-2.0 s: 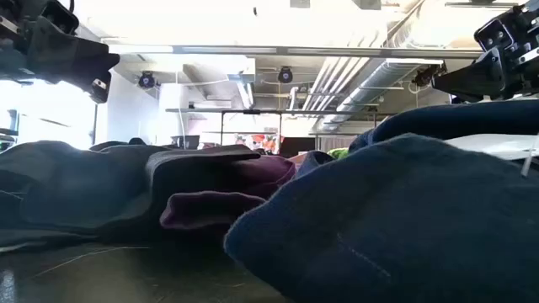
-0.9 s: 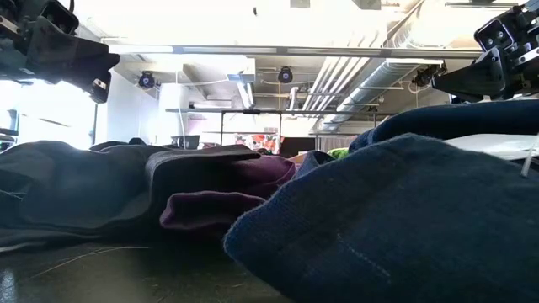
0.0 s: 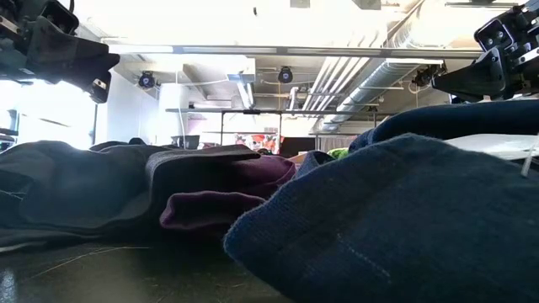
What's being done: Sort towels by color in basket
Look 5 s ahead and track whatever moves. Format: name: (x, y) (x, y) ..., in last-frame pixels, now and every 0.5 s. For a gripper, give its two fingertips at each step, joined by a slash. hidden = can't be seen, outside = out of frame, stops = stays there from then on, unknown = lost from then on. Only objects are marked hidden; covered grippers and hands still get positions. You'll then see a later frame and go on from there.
light teal towel: hidden hidden hidden hidden hidden hidden hidden (401, 77) (399, 77) (398, 136) hidden
purple towel: (274, 199) (274, 199) (274, 199) (274, 199) (274, 199) (275, 199) (284, 199) (293, 199) stops
left gripper: (120, 57)/(104, 102) (122, 58)/(109, 90) (122, 57)/(108, 94) (122, 57)/(106, 98) (123, 57)/(106, 101) (125, 56)/(106, 101) (125, 44)/(107, 91) (125, 33)/(109, 82) (125, 24)/(109, 77) stops
right gripper: (432, 80)/(433, 86) (432, 79)/(433, 85) (421, 52)/(428, 83) (410, 24)/(424, 80) (419, 72)/(415, 99) (430, 118)/(408, 112) (425, 86)/(412, 84) (419, 54)/(415, 56) (419, 54)/(415, 56) (406, 123)/(403, 123) (416, 150)/(413, 150)

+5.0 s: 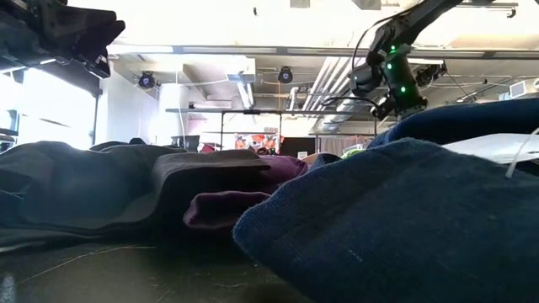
navy blue towel: (413, 210) (413, 210) (413, 210) (413, 210) (413, 210) (413, 210) (413, 214) (411, 200) (487, 108) hidden hidden
purple towel: (293, 199) (293, 199) (293, 199) (293, 199) (293, 199) (293, 199) (293, 199) (295, 200) (304, 201) stops
left gripper: (125, 24)/(109, 77) (125, 24)/(109, 77) (125, 24)/(109, 77) (124, 23)/(109, 75) (123, 18)/(109, 73) (122, 12)/(109, 71) (119, 9)/(109, 68) (110, 0)/(108, 48) (105, 0)/(107, 41) stops
right gripper: (416, 150)/(413, 150) (395, 162)/(392, 161) (375, 117)/(379, 115) (361, 75)/(377, 76) (354, 57)/(389, 69) (400, 79)/(390, 52) (496, 146)/(453, 122) (493, 156)/(463, 139) outside outside outside

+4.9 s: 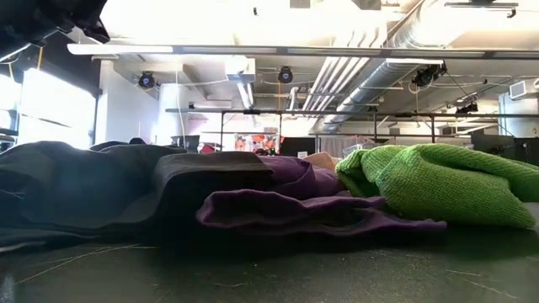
lime green towel: (440, 184) (440, 184) (440, 184) (440, 184) (440, 184) (440, 184) (440, 184) (446, 188) (403, 96) (401, 86) (404, 145)
left gripper: (108, 0)/(109, 41) (108, 0)/(109, 42) (108, 0)/(109, 42) (109, 0)/(109, 43) (110, 0)/(110, 44) (110, 0)/(110, 45) (122, 0)/(113, 51) (141, 10)/(120, 62) (154, 34)/(119, 72) (164, 57)/(162, 62) (167, 62)/(166, 66)
right gripper: outside outside outside outside outside (526, 88)/(444, 45) (398, 103)/(425, 80) (459, 187)/(438, 178) (430, 82)/(424, 82) (399, 83)/(395, 83) (400, 139)/(399, 138)

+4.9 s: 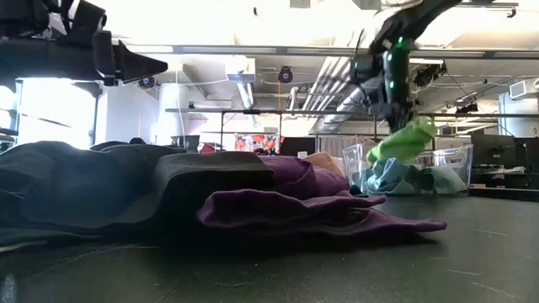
lime green towel: (403, 142) (405, 157) (408, 167) stops
left gripper: (168, 65)/(167, 69) (166, 51)/(165, 55) (166, 49)/(165, 54) (167, 53)/(166, 58) (166, 51)/(165, 56) (166, 49)/(165, 55) (166, 48)/(165, 54) (165, 46)/(161, 56) (158, 38)/(142, 70) (153, 33)/(126, 81) (155, 35)/(126, 82)
right gripper: (401, 139)/(398, 139) (397, 140)/(404, 136) (398, 170)/(405, 166) (370, 121)/(376, 116) (322, 146)/(332, 145) (287, 171)/(297, 172) (308, 153)/(311, 153) (330, 93)/(334, 93) outside outside outside

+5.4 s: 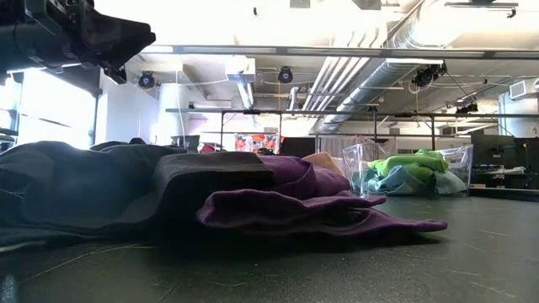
purple towel: (307, 201) (307, 201) (307, 201) (307, 201) (315, 205) (343, 161) (366, 114) hidden hidden hidden hidden
right gripper: outside outside outside (353, 91)/(359, 80) (290, 171)/(285, 161) (321, 102)/(314, 96) (349, 4)/(345, 2) outside outside outside outside

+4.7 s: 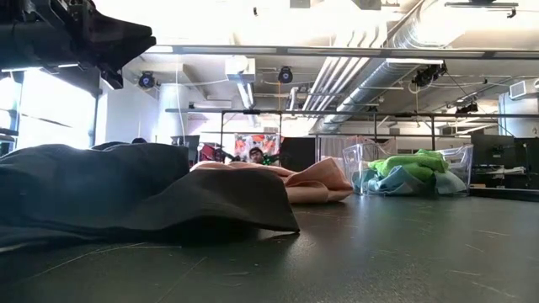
peach pink towel: (281, 181) (281, 181) (281, 181) (281, 181) (281, 181) (281, 181) (281, 181) (283, 180) (292, 177) (325, 158) (373, 129)
left gripper: (156, 40)/(122, 88) (157, 43)/(121, 89) (157, 43)/(121, 89) (157, 44)/(121, 89) (157, 44)/(120, 89) (157, 45)/(120, 90) (157, 47)/(120, 90) (158, 51)/(125, 89) (162, 65)/(151, 79) (163, 65)/(161, 70) (163, 58)/(162, 63)
right gripper: outside outside outside outside outside outside outside (297, 137)/(290, 131) (305, 162)/(300, 159) (335, 152)/(331, 150) (378, 118)/(375, 117)

